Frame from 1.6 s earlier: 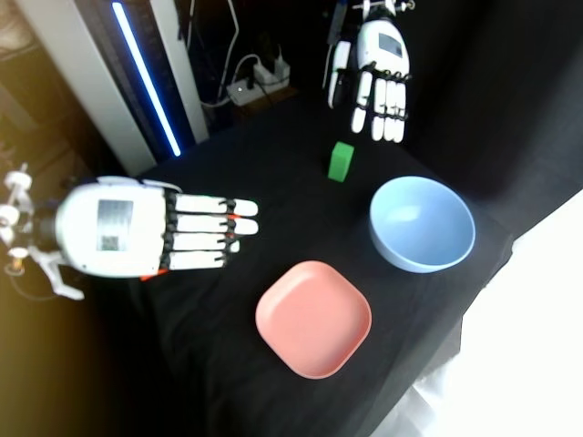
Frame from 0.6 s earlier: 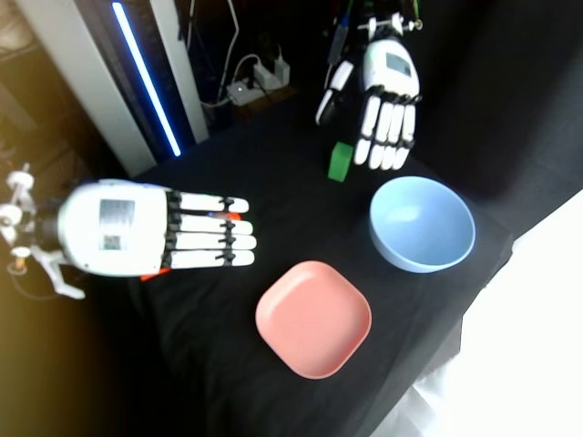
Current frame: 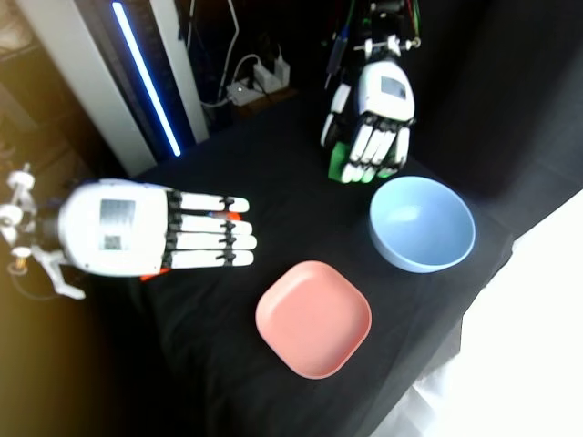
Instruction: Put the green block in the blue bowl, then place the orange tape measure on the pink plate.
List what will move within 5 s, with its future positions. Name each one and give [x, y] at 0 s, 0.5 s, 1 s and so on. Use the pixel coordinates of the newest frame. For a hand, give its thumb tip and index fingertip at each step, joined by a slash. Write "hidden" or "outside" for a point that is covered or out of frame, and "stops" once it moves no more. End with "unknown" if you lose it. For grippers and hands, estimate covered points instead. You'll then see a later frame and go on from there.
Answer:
green block: [341, 162] [341, 162] [343, 161] [352, 152] [374, 155] [406, 185] [418, 241] [409, 234] stops
left robot hand: [182, 196]/[248, 205] [183, 196]/[248, 205] [183, 196]/[248, 205] [183, 196]/[248, 206] [184, 197]/[248, 209] [189, 201]/[250, 212] [189, 200]/[250, 211] [187, 186]/[258, 200] [194, 186]/[265, 202] [198, 208]/[257, 226] [205, 219]/[246, 228]
right robot hand: [323, 145]/[345, 180] [328, 150]/[342, 182] [331, 151]/[339, 176] [336, 141]/[341, 158] [355, 143]/[365, 159] [387, 176]/[405, 193] [381, 185]/[446, 230] [348, 145]/[399, 178] [327, 124]/[372, 152] stops

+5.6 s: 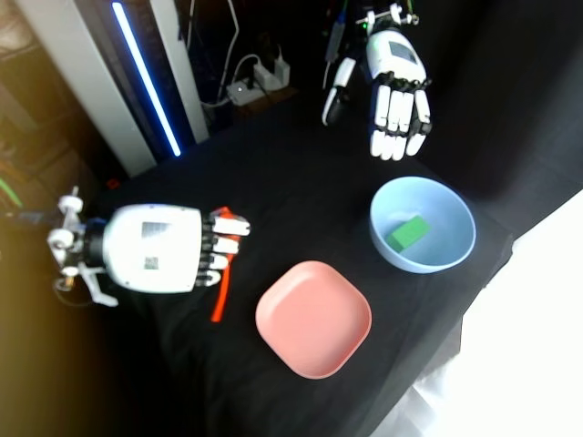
orange tape measure: [223, 233] [237, 230] [229, 229] [227, 229] [221, 225] [285, 227] [294, 262] [302, 297] [300, 294] [291, 291] [292, 292]
left robot hand: [206, 223]/[249, 228] [206, 221]/[268, 230] [211, 221]/[266, 231] [214, 219]/[253, 232] [209, 210]/[250, 230] [268, 215]/[321, 239] [280, 249]/[333, 279] [292, 283]/[346, 319] [293, 264]/[368, 317] [267, 218]/[377, 288] [229, 188]/[316, 252]
right robot hand: [325, 124]/[375, 155] [325, 125]/[373, 155] [323, 124]/[373, 156] [322, 125]/[371, 157] [322, 123]/[373, 157] [320, 124]/[370, 156] [318, 124]/[369, 156] [316, 124]/[368, 157] [317, 122]/[369, 154] [322, 115]/[374, 143] [320, 97]/[382, 118]

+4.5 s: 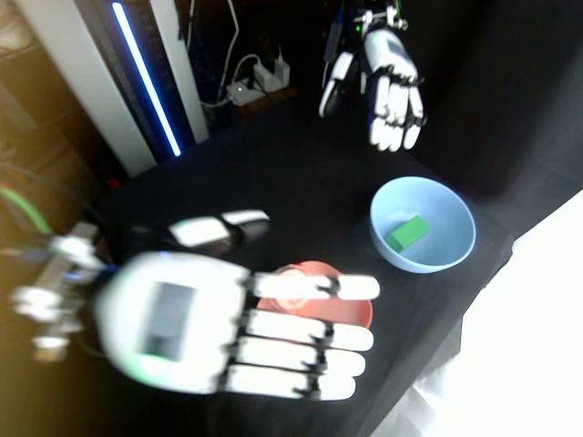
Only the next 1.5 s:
left robot hand: [267, 218]/[377, 288] [229, 188]/[316, 252] [190, 158]/[255, 216] [152, 127]/[194, 180]
right robot hand: [322, 115]/[374, 143] [320, 97]/[382, 118] [318, 78]/[390, 94] [315, 60]/[397, 69]

